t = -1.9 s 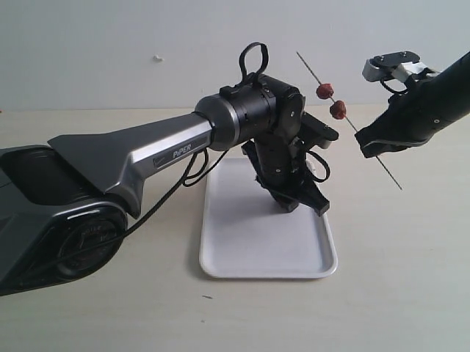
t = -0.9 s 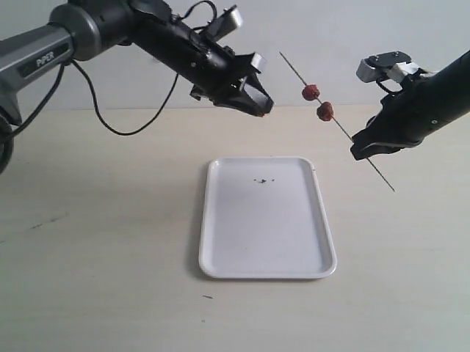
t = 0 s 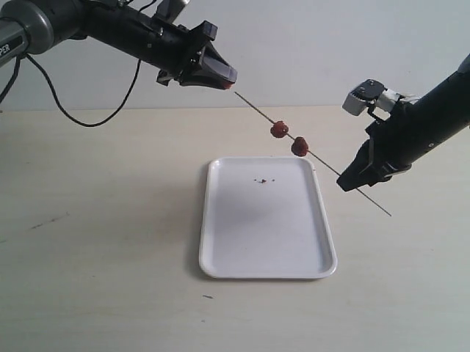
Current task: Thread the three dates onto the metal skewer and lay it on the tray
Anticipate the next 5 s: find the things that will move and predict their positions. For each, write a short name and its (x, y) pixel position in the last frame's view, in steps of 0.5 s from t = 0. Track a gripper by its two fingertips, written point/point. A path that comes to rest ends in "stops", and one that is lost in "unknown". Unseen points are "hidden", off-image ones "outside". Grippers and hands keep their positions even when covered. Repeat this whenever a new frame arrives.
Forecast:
thin metal skewer: (313, 154) (300, 150) (298, 145) (300, 145) (301, 144) (299, 141) (291, 134) (285, 120) (283, 112) (281, 103) (282, 105)
red date: (300, 147) (288, 144) (286, 139) (288, 139) (290, 139) (289, 134) (281, 128) (275, 111) (271, 99) (267, 88) (270, 92)
red date: (279, 130) (266, 125) (265, 120) (267, 120) (269, 120) (268, 116) (262, 109) (258, 89) (257, 80) (257, 70) (261, 76)
red date: (227, 83) (219, 80) (216, 76) (217, 75) (219, 74) (225, 77) (225, 70) (237, 62) (243, 62) (249, 61) (253, 66)
robot's left gripper: (228, 84)/(237, 78) (221, 81)/(229, 75) (218, 79)/(226, 72) (219, 74)/(226, 66) (222, 76)/(229, 68) (226, 80)/(234, 73) (229, 73)/(237, 65) (240, 61)/(247, 52) (243, 60)/(250, 50) (251, 64)/(259, 55) (250, 71)/(260, 60)
robot's right gripper: (339, 186)/(339, 185) (327, 185)/(328, 184) (325, 181)/(325, 180) (328, 181)/(328, 180) (327, 180)/(328, 180) (325, 176)/(326, 175) (314, 171)/(314, 170) (304, 155)/(304, 155) (297, 142)/(297, 142) (295, 136)/(295, 135) (294, 135)/(295, 134)

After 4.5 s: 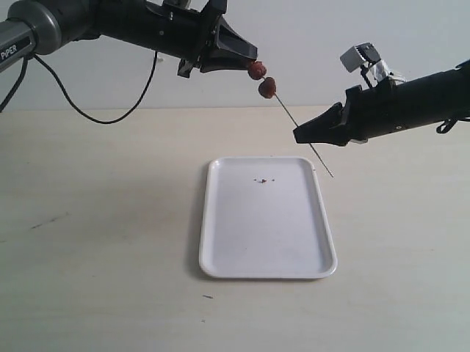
thin metal skewer: (281, 103) (282, 105) (284, 107) (285, 109) (271, 165) (270, 199) (274, 206) (267, 217) (260, 227) stops
red date: (267, 88) (270, 92) (273, 95) (276, 99) (266, 150) (267, 181) (272, 187) (266, 198) (259, 205) stops
red date: (257, 70) (261, 76) (265, 81) (269, 87) (261, 137) (265, 168) (271, 175) (265, 186) (258, 195) stops
red date: (249, 61) (253, 66) (257, 71) (261, 76) (257, 127) (263, 158) (271, 165) (264, 176) (259, 186) stops
robot's left gripper: (251, 64)/(259, 55) (250, 71)/(260, 60) (233, 72)/(248, 56) (204, 50)/(204, 50) (120, 63)/(121, 63) (84, 37)/(85, 37) (91, 35)/(92, 35) (92, 35)/(93, 35) (94, 34)/(94, 35) outside outside
robot's right gripper: (295, 136)/(295, 135) (294, 135)/(295, 134) (294, 133)/(295, 133) (297, 144)/(297, 144) (291, 187)/(291, 188) (269, 232)/(270, 233) (268, 233)/(269, 233) (261, 246)/(266, 247) (256, 235)/(284, 242) (287, 160)/(309, 157) (374, 138)/(375, 138)

